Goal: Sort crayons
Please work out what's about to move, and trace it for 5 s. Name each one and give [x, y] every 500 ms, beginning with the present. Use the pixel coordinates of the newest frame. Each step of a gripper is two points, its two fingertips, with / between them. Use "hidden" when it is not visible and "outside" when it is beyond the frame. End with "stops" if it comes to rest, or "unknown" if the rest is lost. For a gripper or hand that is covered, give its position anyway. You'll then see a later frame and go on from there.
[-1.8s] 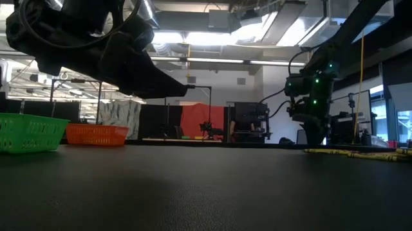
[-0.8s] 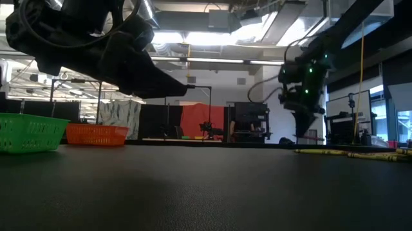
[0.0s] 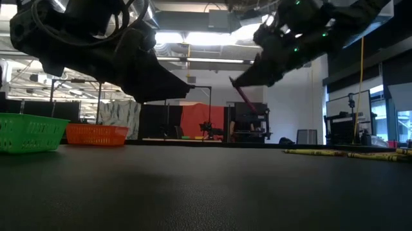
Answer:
red crayon: [243, 96] [222, 69] [205, 51] [199, 47] hidden hidden hidden hidden hidden hidden hidden
left gripper: [191, 87]/[185, 98] [200, 55]/[196, 67] [206, 46]/[201, 58] [208, 48]/[205, 55] outside outside outside outside outside outside outside
right gripper: [232, 82]/[235, 86] [213, 51]/[215, 57] [198, 30]/[200, 37] [193, 26]/[195, 34] [200, 23]/[198, 33] [209, 21]/[203, 33] [217, 16]/[208, 31] [217, 11]/[210, 29] [218, 11]/[210, 30] [232, 35]/[226, 49] [254, 72]/[252, 80]

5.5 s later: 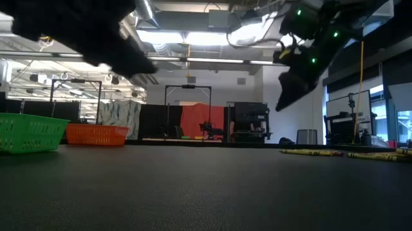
yellow-wrapped crayon: hidden hidden hidden hidden hidden [298, 129] [245, 98] [225, 80] [207, 67] [201, 70] [194, 73]
left gripper: [157, 68]/[154, 72] [199, 83]/[197, 87] [200, 92]/[198, 96] [200, 92]/[198, 96] [200, 92]/[198, 96] [201, 90]/[199, 95] [207, 81]/[200, 90] [211, 71]/[206, 81] [213, 64]/[209, 75] [209, 70]/[206, 79] [205, 77]/[202, 83]
right gripper: [276, 109]/[278, 111] [297, 126]/[301, 126] [313, 147]/[318, 146] [318, 150]/[324, 149] [315, 147]/[319, 147] [291, 128]/[294, 128] [239, 92]/[242, 96] [220, 71]/[222, 76] [206, 53]/[207, 60] [211, 45]/[211, 54] [216, 37]/[215, 47]

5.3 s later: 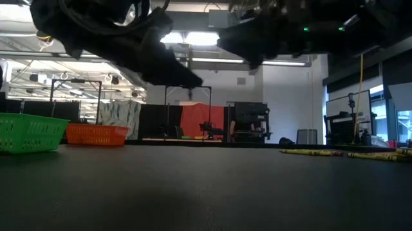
yellow-wrapped crayon: [190, 74] [160, 80] [130, 86] hidden hidden hidden hidden hidden hidden hidden hidden
left gripper: [203, 81]/[200, 85] [169, 86]/[167, 89] [136, 92]/[133, 93] [125, 88]/[121, 96] [130, 79]/[123, 99] [144, 80]/[137, 103] [172, 99]/[167, 111] [184, 112]/[181, 118] [186, 120]/[183, 124] stops
right gripper: [219, 33]/[217, 44] [228, 60]/[227, 69] [238, 87]/[237, 94] [242, 98]/[241, 105] [242, 99]/[242, 106] [245, 100]/[246, 107] [253, 102]/[256, 107] [279, 115]/[284, 118] [310, 136]/[316, 137] [315, 148]/[321, 147] [314, 150]/[317, 149]

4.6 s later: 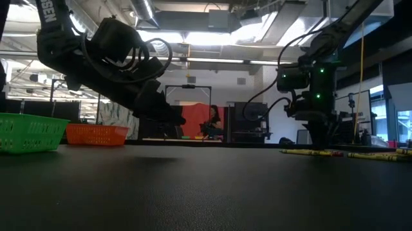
yellow-wrapped crayon: hidden hidden [288, 123] [249, 103] [240, 81] [234, 80] [227, 79] [216, 78] [185, 77] [154, 76] [120, 93]
left gripper: [186, 120]/[183, 124] [186, 119]/[184, 123] [188, 116]/[185, 121] [200, 101]/[194, 110] [214, 78]/[209, 87] [220, 70]/[216, 79] [226, 63]/[223, 70] [225, 59]/[223, 65] [194, 69]/[192, 73] [164, 79]/[161, 82] [131, 92]/[129, 94]
right gripper: [316, 150]/[323, 149] [313, 150]/[316, 150] [284, 122]/[286, 123] [246, 99]/[248, 103] [238, 77]/[239, 82] [231, 74]/[232, 79] [224, 71]/[225, 76] [218, 69]/[220, 74] [220, 75]/[221, 80] [221, 80]/[222, 86] [221, 83]/[222, 88]

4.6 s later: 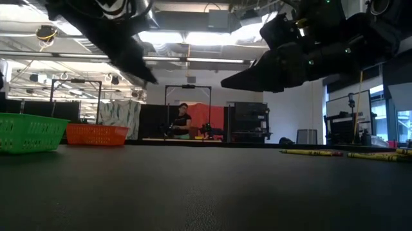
yellow-wrapped crayon: [147, 76] [113, 98] [100, 114] hidden hidden hidden hidden hidden hidden hidden hidden
left gripper: [158, 81]/[155, 83] [125, 95]/[122, 97] [109, 115]/[106, 116] [126, 107]/[110, 117] [157, 92]/[148, 101] [189, 78]/[186, 85] [196, 81]/[194, 89] [196, 83]/[194, 90] stops
right gripper: [221, 81]/[222, 87] [221, 83]/[222, 88] [221, 85]/[223, 90] [222, 85]/[223, 91] [224, 87]/[226, 92] [227, 88]/[229, 92] [259, 93]/[261, 95] [290, 119]/[293, 120] [297, 132]/[300, 133] [298, 141]/[302, 141] [300, 149]/[304, 149]

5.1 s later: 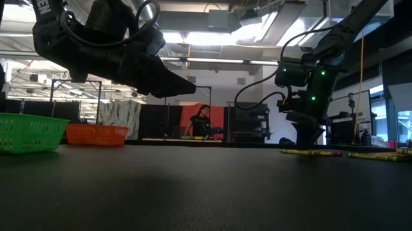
yellow-wrapped crayon: hidden hidden [287, 121] [258, 94] [246, 81] [239, 78] [239, 78] [219, 85] [167, 95] [133, 94] hidden
left gripper: [196, 86]/[194, 92] [196, 87]/[194, 94] [199, 86]/[196, 94] [207, 84]/[203, 93] [227, 85]/[220, 94] [251, 80]/[245, 89] [252, 81]/[248, 88] [231, 90]/[229, 94] [174, 102]/[172, 104] [133, 98]/[124, 107] [127, 95]/[108, 114]
right gripper: [300, 151]/[305, 150] [292, 137]/[295, 138] [274, 114]/[277, 117] [248, 81]/[249, 86] [237, 65]/[238, 71] [231, 60]/[232, 67] [232, 59]/[232, 66] [233, 58]/[231, 67] [234, 61]/[230, 71] [233, 66]/[230, 75] [233, 67]/[230, 77]

